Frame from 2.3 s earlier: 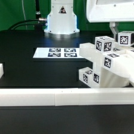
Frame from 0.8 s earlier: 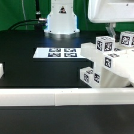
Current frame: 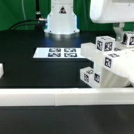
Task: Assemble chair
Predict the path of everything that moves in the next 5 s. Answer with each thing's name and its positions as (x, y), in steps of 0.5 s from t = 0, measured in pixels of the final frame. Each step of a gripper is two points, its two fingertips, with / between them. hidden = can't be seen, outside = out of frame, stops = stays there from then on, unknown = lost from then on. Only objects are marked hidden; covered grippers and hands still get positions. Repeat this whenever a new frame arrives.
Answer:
white chair assembly: (114, 64) (114, 64) (114, 64) (116, 63) (117, 62) stops
white cube nut with tags: (128, 39) (128, 39) (129, 39) (129, 39) (129, 39) (129, 39) (129, 39) (129, 39) (130, 39) (131, 39) (132, 40)
gripper: (124, 41)/(132, 40) (123, 42)/(133, 41) (124, 42)/outside (127, 41)/outside (124, 41)/outside (120, 42)/outside (122, 40)/outside (125, 41)/outside (128, 40)/outside (128, 40)/outside (126, 40)/outside

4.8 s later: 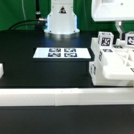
gripper: (127, 40)/outside (126, 40)/outside (122, 40)/outside (118, 41)/outside (118, 39)/outside (126, 39)/outside (127, 39)/outside (128, 39)/outside (128, 39)/outside (124, 40)/outside (120, 40)/outside

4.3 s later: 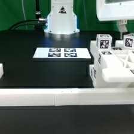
gripper: (128, 39)/outside (121, 40)/outside (120, 40)/outside (122, 40)/outside (129, 40)/outside (129, 40)/outside (129, 39)/outside (129, 39)/outside (127, 39)/outside (123, 39)/outside (120, 40)/outside

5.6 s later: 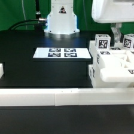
white chair assembly: (116, 63) (116, 63) (116, 63) (117, 64) (117, 64) (117, 64) (117, 64) (117, 64) (117, 64) (116, 64) (110, 63)
gripper: (123, 42)/outside (127, 41)/outside (126, 41)/outside (128, 41)/outside (125, 40)/outside (122, 41)/outside (124, 42)/outside (128, 42)/outside (130, 41)/outside (127, 41)/outside (124, 40)/outside

